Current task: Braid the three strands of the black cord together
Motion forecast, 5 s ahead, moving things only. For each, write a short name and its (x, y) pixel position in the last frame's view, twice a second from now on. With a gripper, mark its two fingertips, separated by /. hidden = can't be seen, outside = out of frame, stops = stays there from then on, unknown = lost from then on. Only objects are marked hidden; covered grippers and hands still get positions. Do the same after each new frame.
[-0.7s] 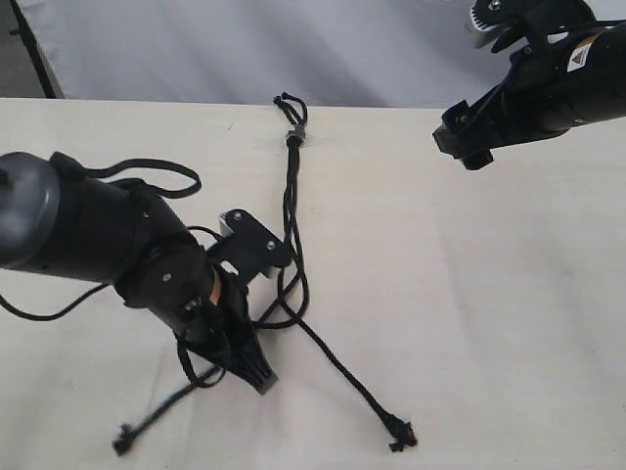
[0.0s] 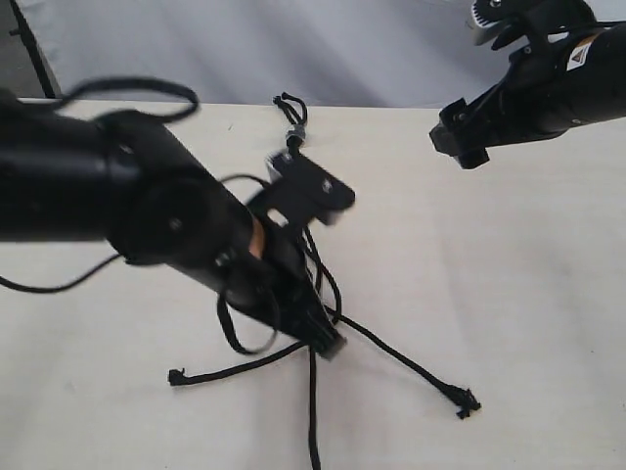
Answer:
black three-strand cord: (303, 297) (302, 297) (300, 297) (299, 298) (297, 298) (295, 298) (295, 301) (296, 306) stops
robot's left gripper: (309, 313)/(309, 313) (149, 123)/(149, 123) (115, 110)/(115, 110) stops
robot's right gripper: (436, 142)/(514, 100) (306, 300)/(366, 233) outside/(317, 388) (311, 406)/(312, 403) (360, 321)/(359, 318) (304, 409)/(303, 406) (336, 387)/(336, 383) (326, 386)/(332, 300) (424, 147)/(425, 145) (496, 260)/(497, 259) (509, 329)/(509, 329)

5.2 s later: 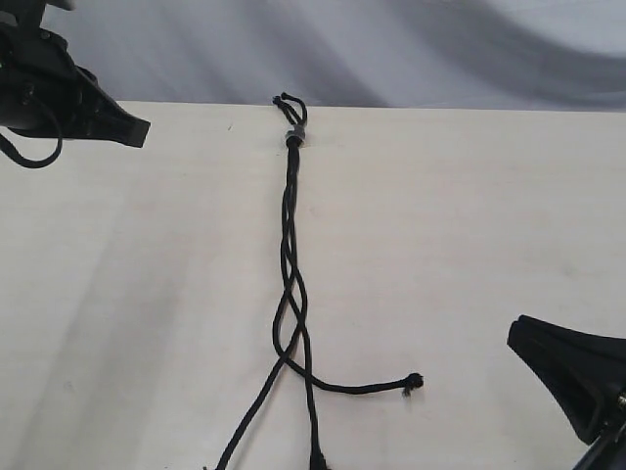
robot's left gripper: (113, 112)/(114, 112) (113, 112)/(114, 112) (113, 112)/(114, 112) (113, 112)/(114, 112) outside outside outside stops
robot's right gripper: (515, 329)/(515, 329) outside outside stops

